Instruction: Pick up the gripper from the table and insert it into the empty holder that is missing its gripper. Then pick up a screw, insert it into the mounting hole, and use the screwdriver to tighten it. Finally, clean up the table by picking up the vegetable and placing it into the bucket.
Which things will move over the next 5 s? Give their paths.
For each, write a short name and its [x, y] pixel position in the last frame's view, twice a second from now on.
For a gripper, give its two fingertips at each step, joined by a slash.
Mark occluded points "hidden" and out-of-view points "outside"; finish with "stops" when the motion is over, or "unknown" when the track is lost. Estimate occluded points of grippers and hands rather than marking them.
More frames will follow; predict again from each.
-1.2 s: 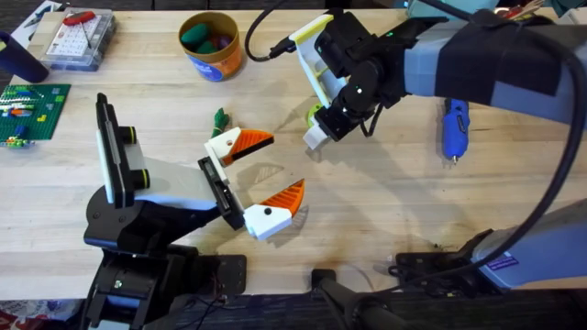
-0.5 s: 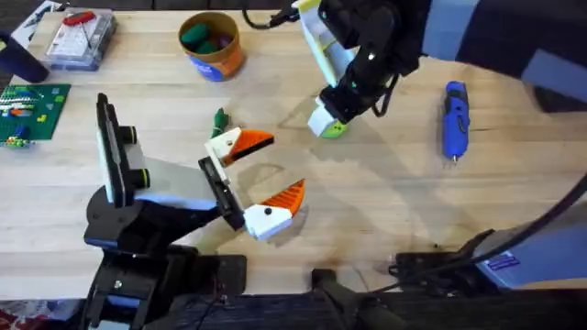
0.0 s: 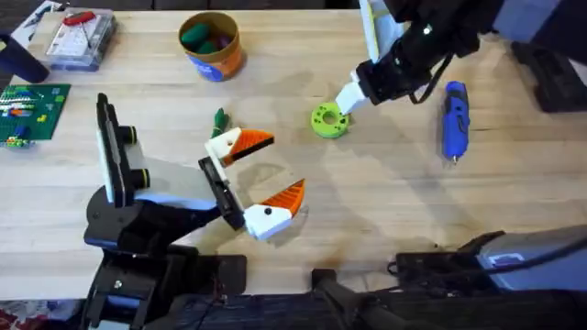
robot's right gripper: [352, 111]/[377, 101] [354, 136]/[378, 127] [349, 127]/[373, 119] [345, 125]/[368, 117] [341, 123]/[364, 115] [339, 125]/[362, 117] [341, 123]/[358, 117] [342, 122]/[353, 118] [346, 121]/[349, 120] stops

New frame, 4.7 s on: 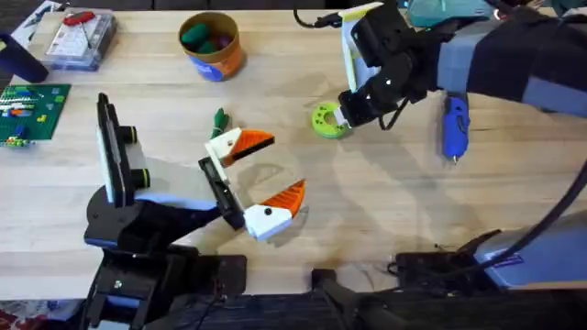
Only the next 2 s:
small black screw: hidden hidden [360, 85] [357, 46] [320, 41]
robot's right gripper: [347, 120]/[347, 120] [354, 114]/[354, 114] [368, 81]/[368, 81] [372, 40]/[372, 40] [331, 25]/[331, 25]

